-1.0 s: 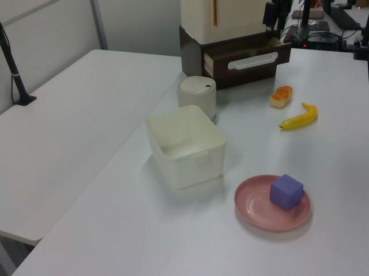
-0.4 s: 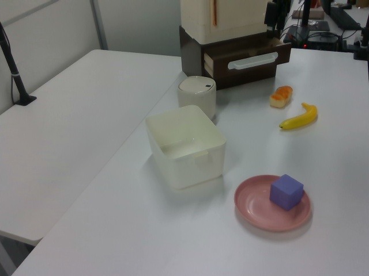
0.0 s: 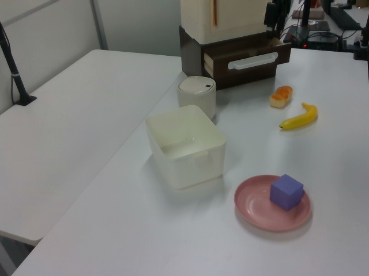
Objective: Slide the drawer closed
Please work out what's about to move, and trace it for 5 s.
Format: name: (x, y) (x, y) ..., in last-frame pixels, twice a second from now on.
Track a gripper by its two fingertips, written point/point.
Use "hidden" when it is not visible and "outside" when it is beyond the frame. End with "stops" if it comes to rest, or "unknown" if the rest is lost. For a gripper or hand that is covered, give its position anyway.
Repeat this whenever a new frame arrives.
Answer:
dark brown drawer with white handle: (246, 57) (246, 57) (246, 57) (246, 57) (246, 57) (246, 57) (246, 57) (246, 57) (246, 57) (243, 54) (241, 50)
gripper: (280, 30)/(270, 38) (281, 32)/(272, 40) (283, 34)/(275, 42) (284, 33)/(274, 41) (284, 33)/(274, 41) (283, 46)/(279, 50) (287, 65)/(287, 65) (264, 76)/(264, 76) (254, 79)/(254, 79) (253, 75)/(253, 75) (255, 65)/(254, 65)

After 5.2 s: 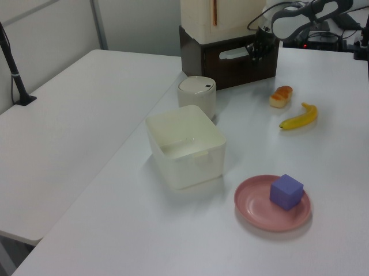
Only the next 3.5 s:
gripper: (254, 63)/(254, 63) (254, 61)/(254, 61) (260, 64)/(260, 64) (273, 67)/(273, 67) (276, 45)/(275, 45) (275, 35)/(267, 39) (284, 25)/(273, 33) (284, 22)/(273, 31)

